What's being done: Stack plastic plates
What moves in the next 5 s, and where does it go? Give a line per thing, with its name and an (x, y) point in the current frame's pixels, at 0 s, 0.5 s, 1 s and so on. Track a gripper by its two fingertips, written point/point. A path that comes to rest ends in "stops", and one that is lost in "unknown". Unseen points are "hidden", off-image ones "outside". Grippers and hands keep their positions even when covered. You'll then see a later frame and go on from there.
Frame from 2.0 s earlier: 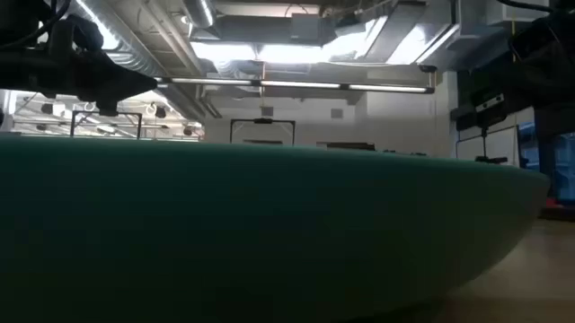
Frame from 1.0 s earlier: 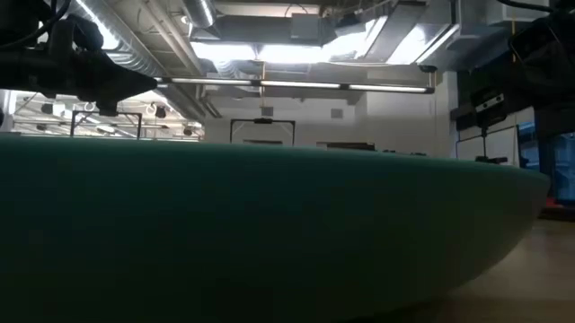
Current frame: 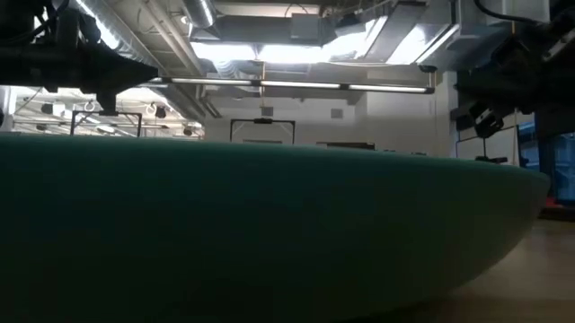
large green plate: (256, 230) (256, 230) (256, 230) (256, 230) (256, 230) (259, 219) (265, 202) (270, 197) (274, 212) (304, 204) (358, 166)
robot's left gripper: (157, 74)/(157, 74) (160, 61)/(160, 61) (149, 49)/(149, 49) (146, 49)/(146, 49) (152, 57)/(152, 57) (152, 98)/(152, 98) (159, 106)/(159, 106) (169, 101)/(169, 101) (170, 97)/(170, 97) (170, 93)/(170, 93) (166, 92)/(166, 92)
robot's right gripper: (457, 89)/(457, 89) (425, 70)/(425, 70) (379, 81)/(379, 81) (351, 116)/(346, 140) (334, 131)/(337, 155) (340, 167)/(348, 186) (336, 220)/(348, 229) (335, 224)/(340, 227) (327, 210)/(327, 210) (327, 156)/(327, 156) (369, 120)/(369, 120)

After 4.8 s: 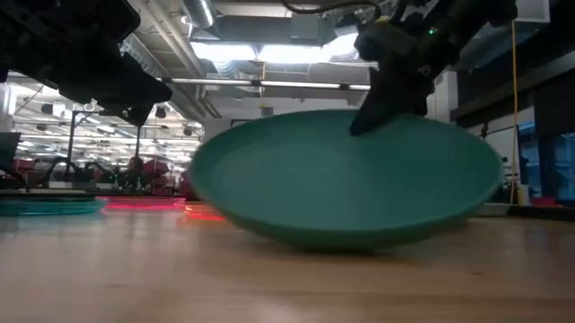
large green plate: (346, 179) (377, 146) (379, 170) (378, 195) stops
opaque magenta plate: hidden hidden hidden hidden hidden hidden hidden hidden (562, 225) (511, 166) (450, 156)
robot's left gripper: (169, 93)/(169, 93) (166, 92)/(166, 92) (169, 88)/(169, 88) (168, 88)/(168, 88) (169, 86)/(169, 86) (171, 79)/(171, 79) stops
robot's right gripper: (355, 132)/(355, 132) (386, 121)/(386, 121) (393, 156)/(393, 156) (393, 168)/(398, 171) (415, 124)/(415, 133) outside/(565, 118) outside outside outside (507, 146)/(507, 146) (408, 135)/(408, 135)

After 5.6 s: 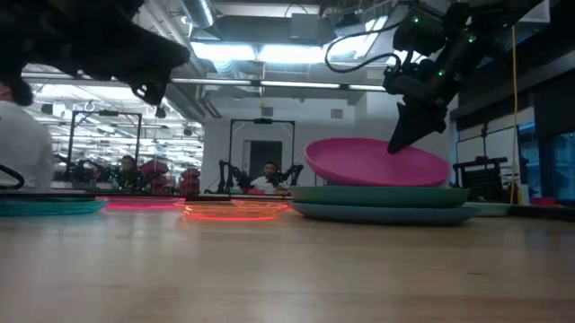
opaque magenta plate: (377, 163) (389, 169) (379, 177) (375, 188) hidden hidden hidden hidden hidden hidden hidden
pale grey plate: (469, 209) (469, 209) (469, 209) (469, 209) (469, 209) (469, 209) (469, 209) (441, 190) (402, 165) (377, 150) hidden
robot's left gripper: (188, 53)/(188, 53) (207, 34)/(207, 34) (221, 51)/(221, 51) (222, 53)/(222, 53) (223, 58)/(223, 58) (224, 62)/(224, 62) (224, 62)/(224, 62) (224, 63)/(224, 63) (224, 64)/(224, 64) (224, 64)/(224, 64) (222, 68)/(221, 67)
robot's right gripper: (391, 150)/(391, 150) (395, 155)/(395, 155) (386, 165)/(386, 165) (385, 174)/(390, 175) (421, 164)/(428, 161) (437, 194)/(443, 192) (440, 212)/(443, 209) (431, 194)/(431, 194) (387, 145)/(387, 145) (387, 140)/(387, 140) (385, 156)/(382, 158)

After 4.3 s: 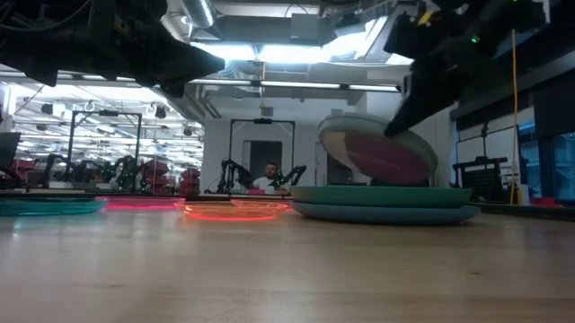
translucent orange plate: (232, 211) (232, 211) (232, 211) (232, 211) (232, 211) (227, 210) (226, 195) (234, 176) (243, 162) (270, 154) (322, 157)
robot's left gripper: (224, 64)/(224, 64) (224, 63)/(224, 63) (215, 100)/(207, 94) (199, 173)/(190, 176) (217, 211)/(212, 221) (212, 215)/(212, 216) (215, 189)/(215, 190) (217, 155)/(217, 155) (217, 142)/(217, 143) (220, 138)/(217, 140) (212, 97)/(206, 107)
robot's right gripper: (386, 135)/(386, 135) (388, 148)/(387, 149) (363, 123)/(360, 126) (333, 125)/(330, 127) (328, 128)/(326, 130) (321, 116)/(320, 119) (310, 99)/(312, 103) (292, 127)/(291, 121) (281, 145)/(278, 139) (282, 146)/(282, 145) (323, 136)/(323, 135)

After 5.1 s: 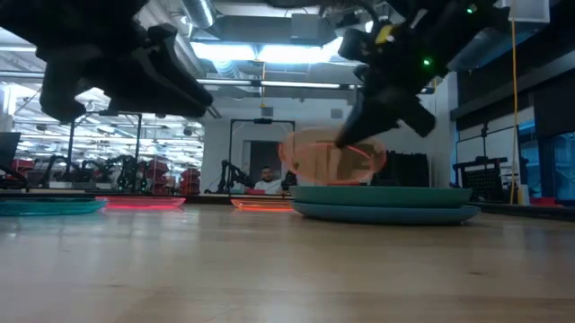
translucent orange plate: (332, 157) (368, 179) hidden hidden hidden hidden hidden hidden hidden hidden hidden
translucent orange plate: (267, 205) (267, 205) (267, 205) (267, 205) (267, 205) (265, 204) (258, 199) (279, 179) (332, 154) (359, 164) (366, 179)
robot's left gripper: (212, 102)/(205, 112) (222, 118)/(216, 124) (228, 122)/(225, 127) (240, 148)/(239, 155) (253, 175)/(252, 179) (255, 206)/(254, 210) (252, 211)/(252, 212) (275, 162)/(275, 162) (320, 120)/(320, 120) (358, 152)/(358, 152) (346, 172)/(346, 175)
robot's right gripper: (338, 144)/(338, 144) (369, 176)/(369, 175) (375, 179)/(374, 172) (389, 118)/(382, 118) (392, 123)/(385, 124) (390, 119)/(383, 122) (387, 115)/(381, 118) (386, 115)/(380, 117) (377, 101)/(373, 105) (383, 55)/(379, 60) (384, 59)/(380, 63)

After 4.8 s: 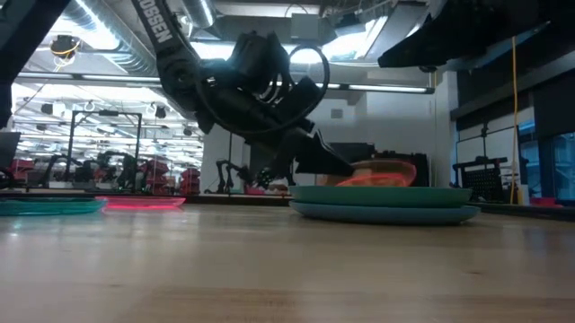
translucent pink plate: (140, 203) (140, 203) (140, 203) (140, 203) (140, 203) (190, 191) (295, 149) (353, 169) hidden hidden hidden
robot's left gripper: (353, 169)/(353, 171) (325, 147)/(324, 150) (238, 134)/(237, 134) (159, 187)/(161, 192) (148, 207)/(149, 212) (194, 190)/(194, 190) (293, 131)/(293, 131) (358, 162)/(358, 162) (346, 172)/(347, 175) (310, 136)/(309, 138) (190, 129)/(184, 128)

